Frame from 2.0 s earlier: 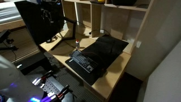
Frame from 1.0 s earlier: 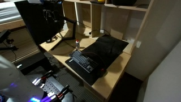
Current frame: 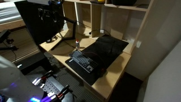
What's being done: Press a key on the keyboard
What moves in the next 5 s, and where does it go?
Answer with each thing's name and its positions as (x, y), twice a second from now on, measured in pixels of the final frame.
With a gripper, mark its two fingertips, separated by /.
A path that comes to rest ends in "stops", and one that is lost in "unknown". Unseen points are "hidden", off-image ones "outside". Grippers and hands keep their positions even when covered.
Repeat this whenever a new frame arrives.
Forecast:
black robot gripper: (43, 23)/(56, 26) (37, 23)/(51, 27) (37, 23)/(51, 27) (37, 23)/(51, 27) (37, 23)/(51, 27) (45, 36)/(56, 40) (47, 39)/(58, 43) (55, 48)/(66, 50) (58, 51)/(68, 54) (60, 53)/(70, 55) (60, 53)/(70, 55)

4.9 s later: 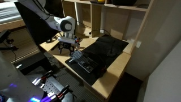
black robot gripper: (60, 54)/(70, 55) (58, 53)/(68, 56) (61, 54)/(71, 55) (62, 54)/(72, 54) (61, 53)/(71, 54) (61, 53)/(70, 54) (62, 56)/(71, 57) (63, 60)/(73, 60) (62, 57)/(72, 58) (64, 57)/(73, 57) (65, 57)/(74, 58)

